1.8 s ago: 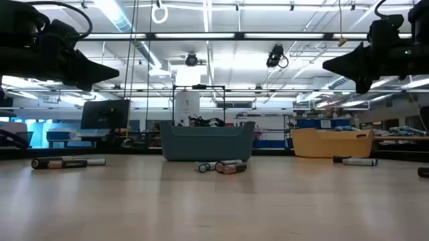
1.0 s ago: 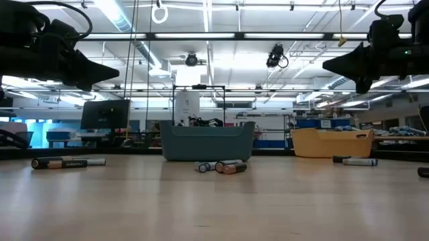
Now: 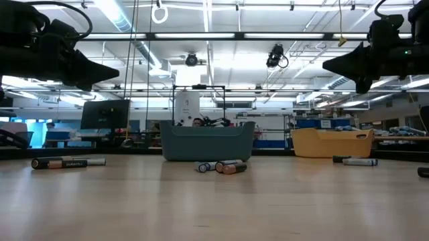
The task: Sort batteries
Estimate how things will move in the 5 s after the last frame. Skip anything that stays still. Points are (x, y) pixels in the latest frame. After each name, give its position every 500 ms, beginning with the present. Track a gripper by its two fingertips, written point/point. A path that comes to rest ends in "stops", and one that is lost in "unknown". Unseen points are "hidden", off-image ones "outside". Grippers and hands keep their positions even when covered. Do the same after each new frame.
robot's left gripper: (119, 75)/(118, 75) (119, 75)/(118, 74) (119, 75)/(118, 74) (119, 75)/(118, 74) (119, 75)/(118, 74) (119, 66)/(119, 66) (119, 50)/(118, 49) (122, 58)/(121, 58) (128, 69)/(127, 68) (98, 99)/(98, 99) (68, 129)/(68, 128)

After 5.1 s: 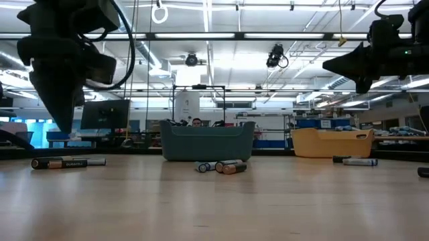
black and copper battery: (78, 161) (78, 161) (78, 161) (78, 161) (78, 161) (78, 161) (78, 161) (78, 161) (80, 161) (82, 161) (86, 155)
robot's left gripper: (66, 134)/(66, 133) (67, 145)/(64, 143) (75, 151)/(73, 150) (69, 163)/(65, 163) (73, 164)/(67, 165) (88, 149)/(80, 149) (67, 165)/(57, 166) (75, 164)/(65, 164) (83, 163)/(76, 164) (83, 163)/(80, 164) (86, 159)/(84, 158)

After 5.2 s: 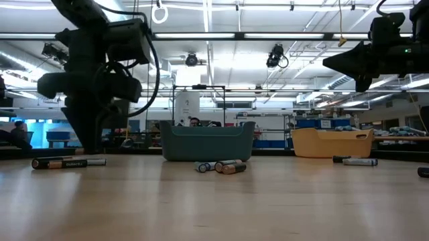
black and copper battery: (89, 151) (80, 116) (50, 70) hidden hidden hidden hidden hidden hidden hidden hidden
robot's left gripper: (93, 152)/(91, 152) (92, 112)/(90, 111) (19, 58)/(15, 55) outside outside outside outside outside outside (38, 91)/(37, 91) (171, 84)/(170, 84)

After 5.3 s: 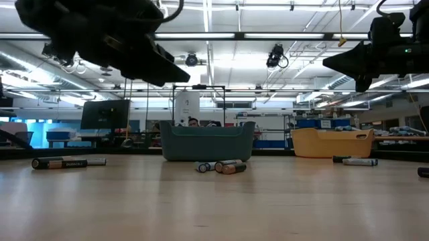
black and copper battery: (344, 159) (344, 159) (344, 159) (344, 159) (344, 159) (344, 159) (344, 159) (330, 141) (296, 94) hidden hidden
robot's left gripper: (189, 79)/(189, 78) (189, 86)/(189, 86) (191, 79)/(191, 79) (191, 79)/(191, 79) (190, 79)/(190, 79) (189, 85)/(189, 85) (189, 85)/(189, 85) (189, 85)/(189, 85) (189, 84)/(189, 84) (172, 79)/(171, 79) (171, 79)/(171, 79)
robot's right gripper: (322, 64)/(322, 65) (322, 58)/(322, 59) (316, 50)/(316, 51) (329, 106)/(330, 107) (342, 150)/(343, 149) (339, 163)/(339, 161) (339, 165)/(339, 164) (335, 150)/(335, 149) (284, 91)/(284, 92) (223, 80)/(223, 81) (212, 133)/(212, 133)

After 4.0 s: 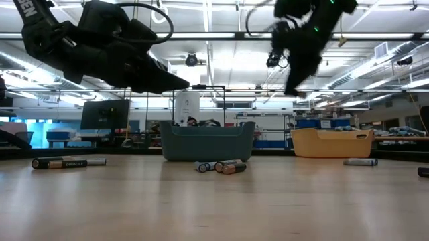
silver and blue battery: (200, 167) (200, 167) (200, 167) (200, 167) (200, 167) (200, 167) (200, 167) (200, 167) (200, 167) (195, 167) (182, 167)
robot's left gripper: (189, 84)/(189, 84) (172, 79)/(171, 79) (171, 79)/(171, 79) (171, 80)/(170, 80) (170, 80)/(170, 80) (170, 80)/(170, 80) (170, 80)/(170, 80) (170, 80)/(170, 80) (170, 89)/(169, 89) stops
robot's right gripper: (284, 91)/(284, 92) (223, 80)/(223, 81) (212, 133)/(212, 133) (208, 156)/(208, 155) (207, 152)/(208, 150) (224, 72)/(223, 72) (292, 84)/(291, 84) (254, 106)/(250, 109) (225, 138)/(219, 139) (224, 164)/(217, 164) (235, 166)/(232, 165)

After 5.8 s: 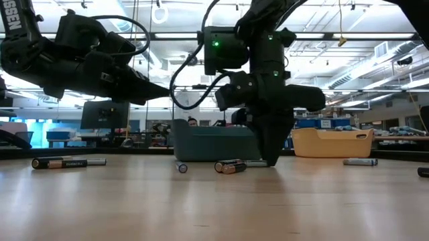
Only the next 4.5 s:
silver battery: (257, 163) (255, 155) (271, 128) (283, 89) (305, 103) (313, 116) (315, 125) (319, 134) hidden hidden
robot's left gripper: (169, 92)/(169, 92) (169, 92)/(169, 92) (169, 92)/(169, 92) (169, 92)/(169, 92) (169, 92)/(169, 92) (169, 94)/(169, 94) (180, 113)/(180, 113) (179, 115)/(179, 115) (182, 111)/(182, 111) (180, 115)/(180, 115)
robot's right gripper: (274, 164)/(271, 164) (273, 152)/(270, 152) (285, 123)/(283, 123) (289, 83)/(289, 83) (311, 105)/(312, 105) (315, 132)/(317, 132) (314, 138)/(316, 137) (312, 144)/(314, 144) (319, 151)/(321, 151) (317, 150)/(322, 150)

